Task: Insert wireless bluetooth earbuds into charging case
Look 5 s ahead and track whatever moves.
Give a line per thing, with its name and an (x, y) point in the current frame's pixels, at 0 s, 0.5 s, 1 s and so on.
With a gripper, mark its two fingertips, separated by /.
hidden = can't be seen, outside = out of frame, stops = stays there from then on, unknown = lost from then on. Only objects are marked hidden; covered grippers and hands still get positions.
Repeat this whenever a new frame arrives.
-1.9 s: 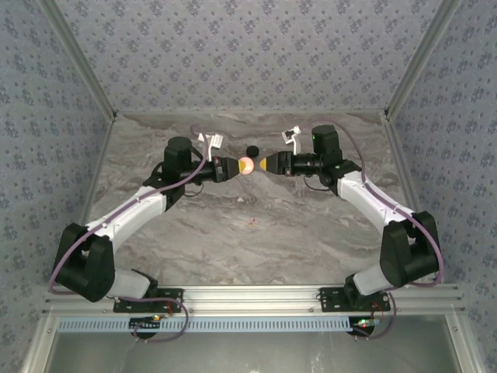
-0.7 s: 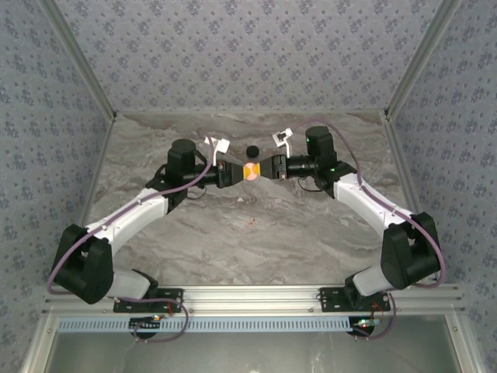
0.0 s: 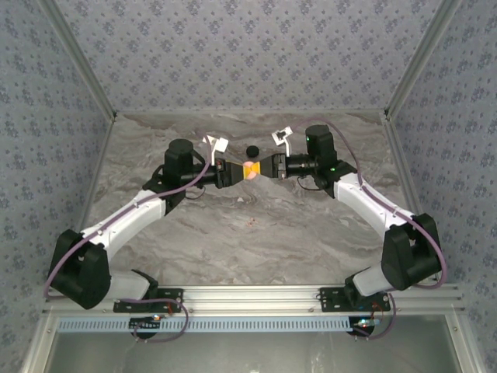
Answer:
pink round charging case: (248, 170) (249, 169) (249, 167) (249, 166) (249, 166) (249, 169) (249, 175) (249, 181) (251, 184) (253, 184) (253, 187)
robot's left gripper: (246, 167)/(251, 169) (245, 167)/(250, 170) (247, 166)/(251, 168) (245, 165)/(251, 166) (246, 165)/(250, 166) (248, 165)/(250, 166) (246, 172)/(249, 175) (249, 178)/(251, 182) (250, 180)/(251, 184) stops
robot's right gripper: (253, 168)/(254, 168) (253, 167)/(255, 166) (253, 166)/(254, 166) (253, 164)/(254, 164) (252, 164)/(254, 164) (252, 164)/(255, 164) (259, 170)/(266, 166) (256, 183)/(263, 176) (255, 184)/(263, 178) (258, 176)/(267, 170) (267, 169)/(278, 164)

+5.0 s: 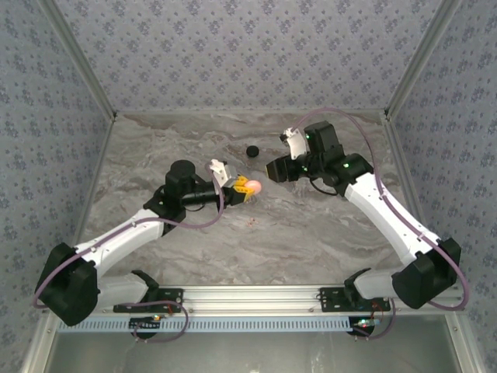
robot's right gripper: (267, 169)/(278, 164) (258, 183)/(267, 174) (257, 188)/(267, 179) (260, 180)/(271, 173) (259, 181)/(269, 173) (259, 182)/(270, 174) (257, 183)/(267, 176) (254, 187)/(261, 182) (256, 185)/(260, 181) (258, 183)/(262, 179) (260, 182)/(264, 179)

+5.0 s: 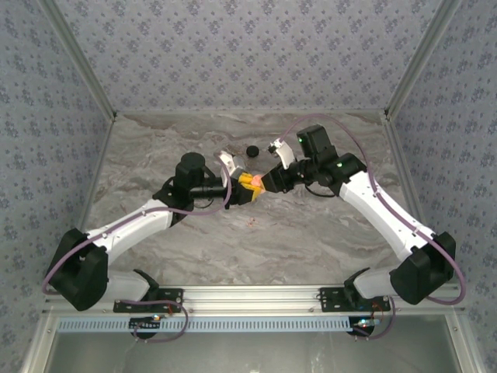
pink round charging case: (258, 183) (258, 183) (259, 184) (259, 185) (259, 180) (254, 181) (250, 183) (247, 184) stops
robot's left gripper: (258, 181)/(261, 188) (259, 182)/(261, 189) (261, 186)/(262, 190) (261, 185)/(262, 189) (259, 180)/(261, 184) (253, 181)/(255, 185) (249, 184)/(251, 188) (244, 184)/(246, 189) stops
robot's right gripper: (260, 182)/(264, 179) (260, 182)/(264, 179) (261, 184)/(265, 180) (260, 184)/(268, 178) (266, 181)/(276, 174) (275, 191)/(287, 186) (265, 210)/(275, 209) (253, 215)/(262, 213) (250, 217)/(256, 215) (251, 222)/(257, 219) (258, 217)/(261, 216)

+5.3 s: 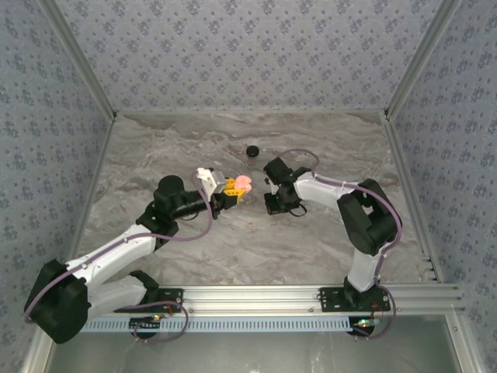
robot's right gripper: (271, 211)/(274, 211) (273, 212)/(281, 211) (271, 205)/(281, 204) (270, 205)/(278, 204) (271, 207)/(279, 205) (271, 208)/(279, 206) (272, 208)/(279, 207) (274, 208)/(279, 207) (277, 204)/(282, 203) (275, 195)/(279, 194) (264, 180)/(268, 180)

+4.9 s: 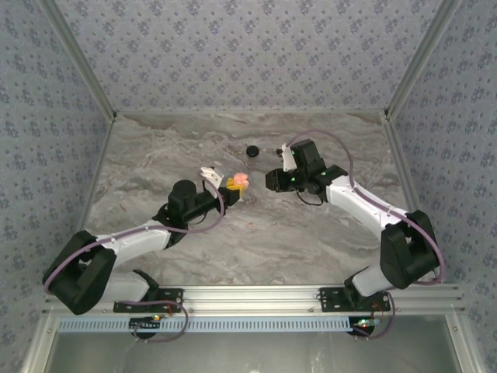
robot's right gripper: (266, 182)/(270, 182) (252, 174)/(257, 173) (246, 168)/(250, 167) (242, 166)/(247, 165) stops

